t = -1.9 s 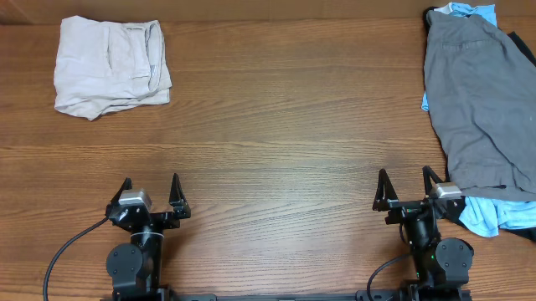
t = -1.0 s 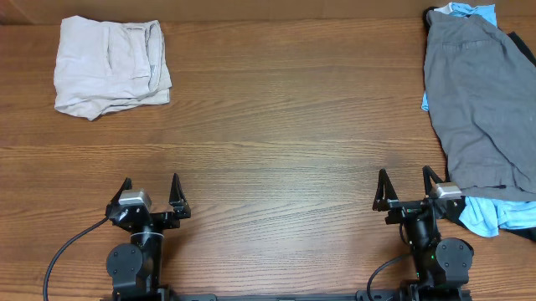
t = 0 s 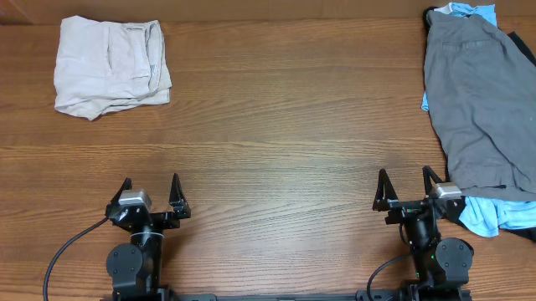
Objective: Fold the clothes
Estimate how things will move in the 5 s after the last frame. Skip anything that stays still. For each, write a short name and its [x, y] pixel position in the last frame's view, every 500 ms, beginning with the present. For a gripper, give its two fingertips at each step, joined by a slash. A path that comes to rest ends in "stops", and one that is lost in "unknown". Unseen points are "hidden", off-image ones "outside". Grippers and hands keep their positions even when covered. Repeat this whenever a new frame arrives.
robot's left gripper: [132, 180]/[175, 175] [132, 180]/[175, 175] [131, 180]/[175, 175] [131, 167]/[177, 167] [141, 119]/[186, 123] [149, 96]/[189, 99] [166, 99]/[201, 101] [178, 94]/[216, 97] [182, 102]/[219, 103] stops
robot's right gripper: [382, 170]/[424, 168] [383, 170]/[425, 168] [388, 166]/[431, 163] [396, 153]/[443, 150] [397, 103]/[444, 107] [394, 60]/[438, 69] [458, 68]/[494, 89] [433, 97]/[465, 108] [426, 119]/[449, 121] [430, 125]/[454, 126] [441, 136]/[455, 137]

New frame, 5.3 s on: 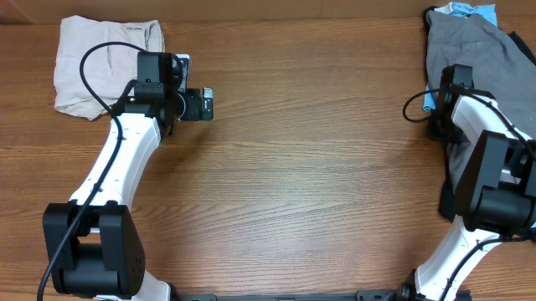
gray shorts: [488, 107] [477, 117] [466, 126] [456, 133] [446, 130] [396, 122] [364, 127] [345, 130] [345, 130] [347, 130] [353, 131]
light blue T-shirt: [490, 121] [471, 126] [451, 130] [435, 134] [435, 133] [435, 128] [434, 126] [433, 125] [433, 125] [439, 126] [462, 130]
black garment: [492, 130] [476, 132] [459, 134] [446, 135] [447, 134] [452, 130] [451, 130] [451, 130] [451, 130] [456, 131] [476, 136]
robot's left gripper: [172, 100]/[210, 100] [167, 96]/[206, 96] [163, 90]/[203, 90] [163, 91]/[204, 90] [163, 91]/[203, 90] [130, 74]/[172, 69] [112, 77]/[155, 69] [152, 70]/[195, 68] [161, 69]/[204, 69] stops
robot's right gripper: [455, 138]/[455, 138] [450, 98]/[450, 98] [423, 88]/[424, 88] [422, 88]/[425, 88] [396, 81]/[396, 81] [275, 98]/[275, 98] [259, 103]/[282, 95] [451, 65]/[472, 80] [437, 105]/[453, 118] [461, 108]/[474, 120] [522, 122]/outside

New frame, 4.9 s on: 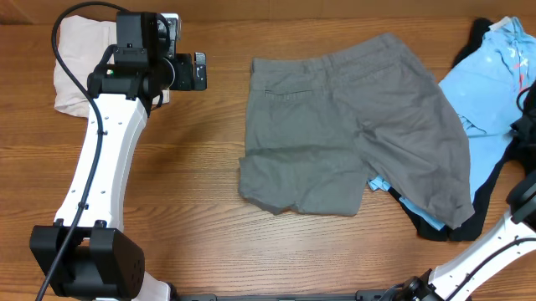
gray shorts: [353, 131] [353, 131] [353, 131] [353, 131] [353, 131] [337, 132] [322, 133] stops
light blue T-shirt: [462, 130] [462, 130] [462, 130] [462, 130] [462, 130] [462, 130] [462, 130] [462, 131] [462, 132] [498, 125] [516, 126]
black garment: [476, 136] [476, 136] [476, 136] [476, 136] [476, 136] [476, 136] [476, 136] [476, 136] [476, 136] [500, 138] [511, 140]
robot's right gripper: [517, 129]/[529, 146] [478, 87]/[499, 105] [440, 99]/[463, 110] [448, 95]/[454, 97] [431, 97]/[435, 99] [341, 77]/[342, 77] [298, 91]/[317, 92] [423, 98]/[443, 113] [413, 119]/[431, 135] [482, 127]/[500, 148] [525, 105]/outside

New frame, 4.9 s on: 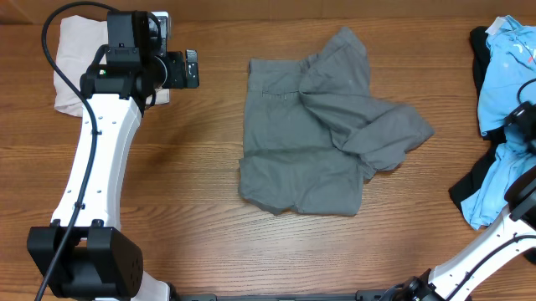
gray shorts: [321, 132] [321, 132] [321, 132] [321, 132] [321, 132] [321, 132] [321, 132] [321, 132] [291, 118] [250, 106] [250, 103]
light blue T-shirt: [515, 125] [518, 130] [518, 130] [504, 131] [496, 132] stops
black garment: [511, 140] [512, 140] [512, 140] [500, 138] [493, 136] stops
robot's left gripper: [152, 66]/[195, 65] [152, 66]/[195, 65] [152, 63]/[195, 62] [152, 63]/[195, 62] [156, 61]/[199, 63] [221, 61]/[253, 71] [242, 66]/[274, 77] [265, 72]/[266, 72] [240, 27]/[240, 27] outside outside
robot's right gripper: [511, 121]/[534, 147] [502, 50]/[533, 68] [494, 80]/[522, 97] [464, 77]/[492, 91] [452, 47]/[487, 65] [418, 39]/[452, 57] [403, 40]/[437, 56] [405, 41]/[435, 55] [396, 39]/[422, 53] [376, 36]/[405, 47] [362, 84]/[389, 93]

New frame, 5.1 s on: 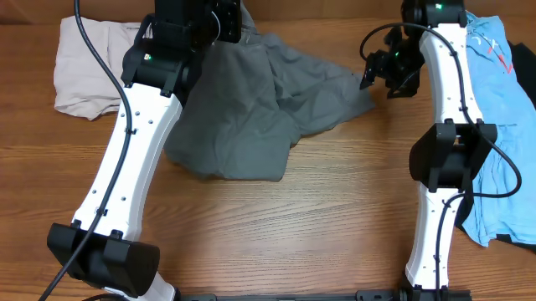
gray shorts: [250, 103] [250, 103] [261, 107] [273, 111] [295, 91] [297, 48] [261, 36] [245, 41] [244, 44] stops
robot's left gripper: outside [227, 2]/[227, 2] [245, 73]/[245, 73] [287, 146]/[287, 146] outside outside outside outside outside outside outside
robot's right gripper: [361, 90]/[386, 98] [318, 102]/[343, 107] [326, 79]/[352, 85] [351, 49]/[377, 57] [368, 52]/[390, 63] [375, 27]/[401, 34] [299, 37]/[326, 38] [271, 39]/[297, 46] [243, 100]/[267, 102] [215, 112]/[237, 107] [218, 91]/[245, 88]

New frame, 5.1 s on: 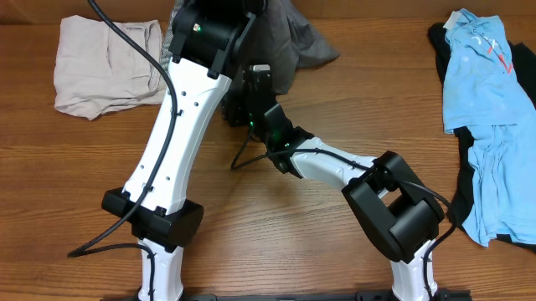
gray shorts: [247, 46] [255, 46] [287, 72] [318, 97] [329, 110] [309, 105] [289, 99] [281, 96] [281, 96] [283, 95] [285, 94]
robot's left gripper: outside outside outside outside [231, 13]/[231, 13] [212, 11]/[212, 11] [165, 1]/outside [177, 33]/[219, 27] [179, 34]/[220, 27] stops
robot's right gripper: [225, 91]/[244, 90] [348, 43]/[349, 43] [466, 3]/[467, 3] outside [457, 34]/[458, 34] [381, 26]/[381, 26] [358, 7]/[390, 12] [343, 32]/[370, 28] [336, 46]/[356, 44] [348, 44]/[348, 44] [398, 20]/[424, 29]

